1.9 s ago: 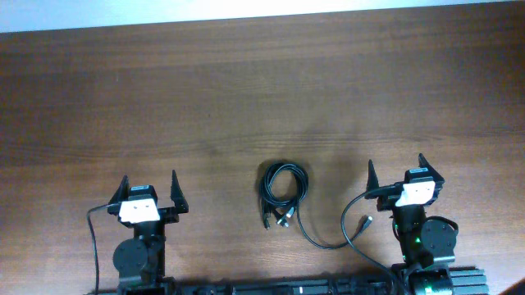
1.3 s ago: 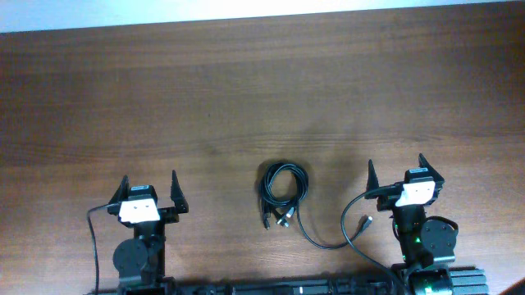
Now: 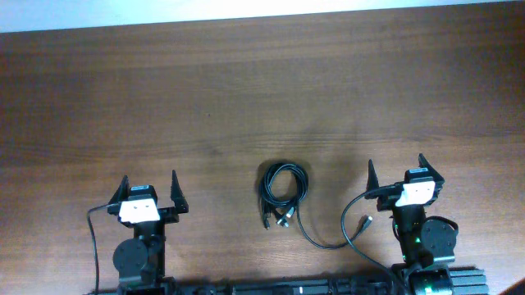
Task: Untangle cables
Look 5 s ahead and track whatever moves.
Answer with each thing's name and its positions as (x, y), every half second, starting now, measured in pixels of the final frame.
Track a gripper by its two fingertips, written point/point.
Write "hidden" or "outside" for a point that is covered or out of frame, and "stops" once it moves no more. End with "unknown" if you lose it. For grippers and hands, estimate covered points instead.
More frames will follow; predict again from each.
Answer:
black cable bundle: (289, 197) (289, 197) (289, 197) (289, 197) (289, 197) (289, 197) (289, 197) (289, 197) (293, 191) (304, 178) (315, 161)
robot's left gripper: (128, 176)/(173, 171) (128, 176)/(173, 171) (125, 162)/(172, 160) (137, 130)/(182, 131) (209, 136)/(246, 148) (226, 145)/(261, 159) (237, 162)/(270, 171) (250, 185)/(276, 189) (256, 185)/(272, 187) (277, 186)/(277, 186) (294, 139)/(295, 139)

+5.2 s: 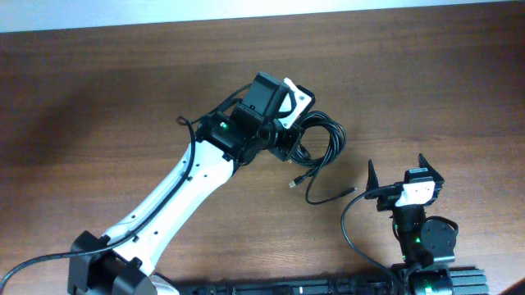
black cable bundle: (319, 147) (317, 142) (323, 140) (330, 150) (323, 142) (316, 142) (308, 142) (330, 142) (334, 138) (334, 134) (323, 118)
robot's left gripper: (296, 132)/(296, 132) (294, 113)/(294, 113) (310, 117)/(310, 118) (322, 130)/(322, 130) (305, 115)/(305, 115) (279, 103)/(280, 103) (287, 115)/(288, 115) (313, 112)/(314, 112) (313, 111)/(314, 112) (304, 114)/(305, 115) (291, 105)/(292, 105)
robot's right gripper: (372, 161)/(416, 155) (375, 166)/(421, 158) (346, 158)/(381, 138) (351, 152)/(352, 151) (348, 153)/(348, 153) (344, 157)/(354, 148) (340, 155)/(374, 125) (346, 155)/(355, 148) (360, 147)/(360, 147) (375, 142)/(376, 142) (388, 147)/(388, 147)

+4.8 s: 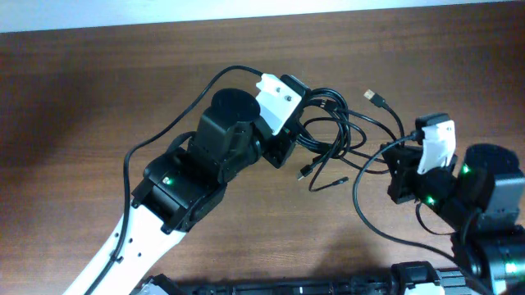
black cable bundle: (334, 131) (308, 98) (313, 111) (336, 123) (332, 126) (329, 130) (319, 122) (313, 110) (340, 112) (352, 124) (349, 144)
robot's left gripper: (298, 110)/(298, 110) (268, 93)/(269, 94) (277, 102)/(278, 103) (302, 112)/(303, 112) (321, 132)/(321, 132) (305, 128)/(306, 128) (267, 107)/(268, 107) (276, 107)/(277, 107) (308, 108)/(308, 108) (300, 97)/(344, 131) (303, 116)/(327, 173)
robot's right gripper: (385, 147)/(385, 147) (380, 141)/(411, 137) (364, 140)/(399, 127) (361, 118)/(396, 106) (378, 90)/(416, 83) (389, 106)/(424, 106) (384, 115)/(433, 112) (358, 132)/(400, 114) (348, 142)/(362, 126) (357, 136)/(357, 135) (348, 159)/(349, 159)

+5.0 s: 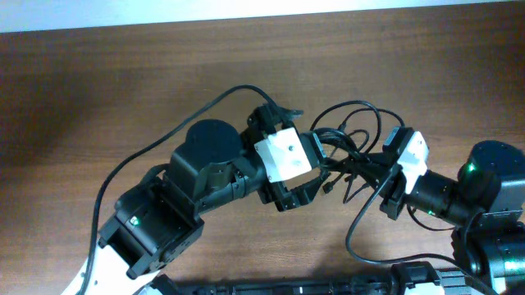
black cable bundle: (349, 144) (344, 141) (338, 138) (332, 135) (321, 125) (330, 141) (326, 147) (331, 142) (334, 140) (325, 144) (333, 143)
robot's left gripper: (303, 116)/(327, 173) (321, 148)/(322, 149) (318, 124)/(318, 125) (289, 100)/(290, 100) (265, 94)/(266, 94) (220, 103)/(260, 95) (270, 122)/(298, 135) (273, 142)/(316, 164) (268, 139)/(299, 145) (256, 141)/(289, 138) (297, 122)/(297, 122)
robot's right gripper: (348, 159)/(349, 159) (345, 168)/(345, 168) (348, 163)/(348, 163) (348, 165)/(348, 164) (350, 155)/(350, 155) (352, 154)/(352, 154) (341, 169)/(341, 169) (350, 147)/(350, 146) (346, 151)/(346, 151) (338, 157)/(338, 157) (336, 162)/(336, 162)

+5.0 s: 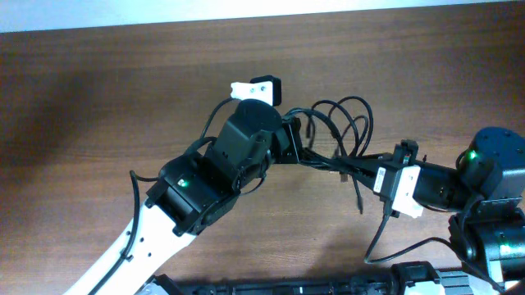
black cable bundle: (333, 143) (313, 128) (315, 115) (321, 105) (323, 117) (321, 147) (303, 203) (304, 210) (306, 211) (304, 206) (307, 184)
robot's left gripper: (297, 122)/(297, 122) (282, 101)/(282, 101) (283, 62)/(283, 62) (210, 56)/(248, 41) (159, 75)/(193, 62) (218, 67)/(275, 87) (282, 116)/(315, 167) (291, 152)/(314, 206) (304, 173)/(311, 195) (302, 175)/(309, 195) (307, 161)/(307, 161)
robot's right gripper: (336, 162)/(336, 162) (340, 151)/(340, 151) (340, 152)/(340, 152) (341, 151)/(341, 151) (341, 157)/(341, 157) (339, 183)/(339, 183) (330, 217)/(330, 217) stops

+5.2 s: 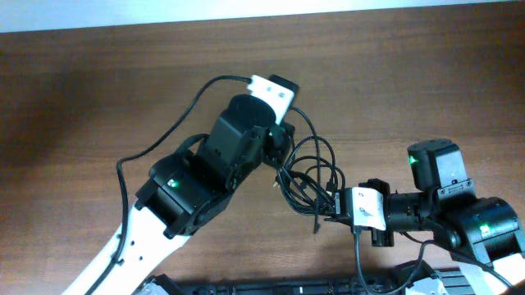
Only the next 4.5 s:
black cable bundle: (308, 175) (306, 165) (291, 153) (295, 131) (293, 135) (284, 166) (284, 182) (286, 191) (288, 199) (289, 202)
robot's left gripper: (281, 113)/(281, 113) (249, 104)/(249, 104) (200, 125)/(200, 125) (214, 162)/(217, 158) (200, 167)/(236, 150) (221, 151)/(264, 179) (214, 151)/(251, 190) (223, 153)/(245, 178) (246, 172)/(261, 203) (260, 190)/(260, 190)
robot's right gripper: (327, 217)/(327, 217) (325, 213)/(325, 213) (318, 187)/(318, 187) (321, 141)/(321, 141) (320, 140)/(320, 139) (310, 186)/(310, 186) (308, 194)/(308, 194) (307, 204)/(307, 204) stops

